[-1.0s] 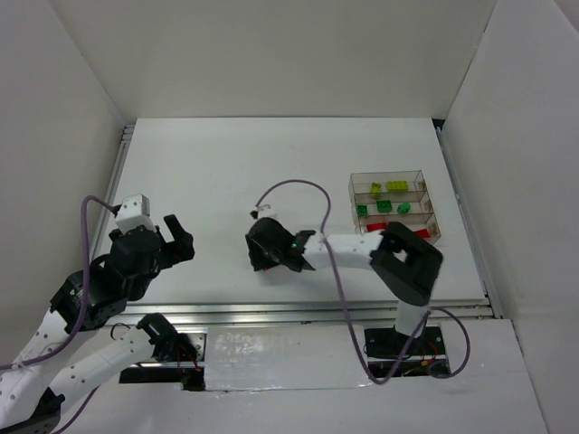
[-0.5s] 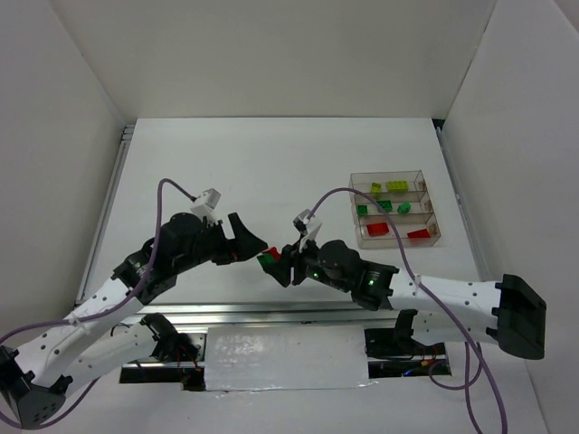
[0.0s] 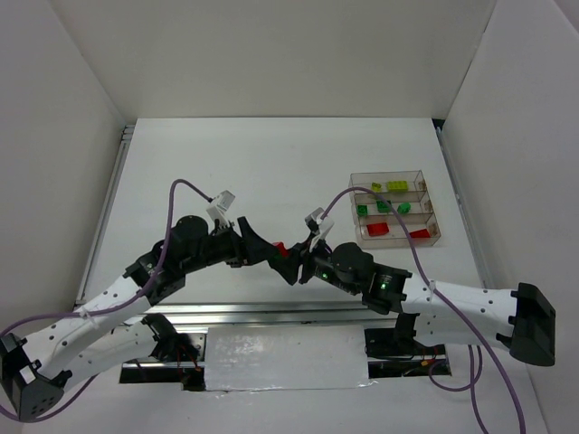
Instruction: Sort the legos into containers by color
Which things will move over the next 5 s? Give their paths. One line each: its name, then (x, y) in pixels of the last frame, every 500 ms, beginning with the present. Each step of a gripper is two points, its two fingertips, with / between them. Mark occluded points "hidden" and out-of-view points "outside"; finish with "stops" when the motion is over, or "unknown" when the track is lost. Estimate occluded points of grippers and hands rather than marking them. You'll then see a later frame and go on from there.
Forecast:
red lego brick: (280, 250) (279, 250) (273, 260) (278, 282) (285, 274) (314, 241) hidden (405, 228) (394, 231) stops
green lego brick: (275, 259) (276, 259) (265, 265) (269, 283) (266, 278) (245, 256) (221, 251) (225, 253) (237, 254) (284, 251) (299, 255)
robot's left gripper: (266, 251)/(278, 250) (269, 251)/(277, 251) (262, 254)/(267, 262) (269, 273)/(268, 285) (268, 266)/(270, 276) (233, 237)/(242, 242) (210, 240)/(222, 242) (216, 244)/(228, 246) (231, 242)/(242, 244) (291, 236)/(296, 242) (298, 244)/(299, 252)
robot's right gripper: (270, 262)/(281, 253) (263, 267)/(285, 250) (288, 286)/(293, 260) (282, 291)/(282, 270) (280, 283)/(279, 273) (324, 222)/(332, 221) (406, 219)/(413, 227) (403, 214)/(415, 227) (389, 201)/(409, 222) (313, 272)/(318, 256) (300, 276)/(298, 255)

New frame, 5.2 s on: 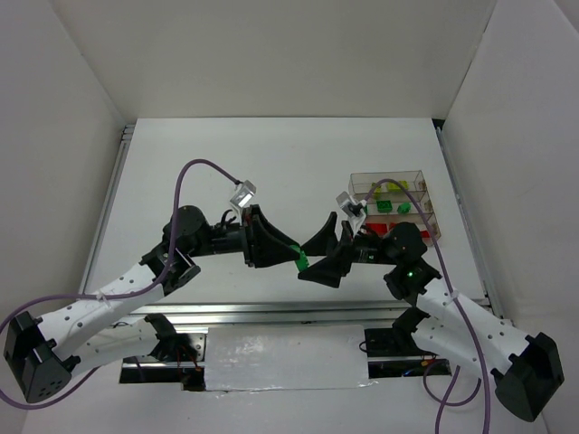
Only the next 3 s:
green lego brick: (299, 258) (295, 243) hidden hidden (393, 213) stops
robot's left gripper: (298, 247)/(299, 254) (288, 235)/(298, 251) (189, 223)/(221, 223) (168, 238)/(203, 238) (158, 236)/(195, 231) (126, 225)/(164, 212) (90, 248)/(127, 232)
robot's right gripper: (298, 273)/(295, 252) (290, 256)/(290, 248) (375, 189)/(384, 196) (387, 190)/(404, 207) (373, 180)/(399, 197) (401, 217)/(433, 222) (422, 249)/(456, 251)

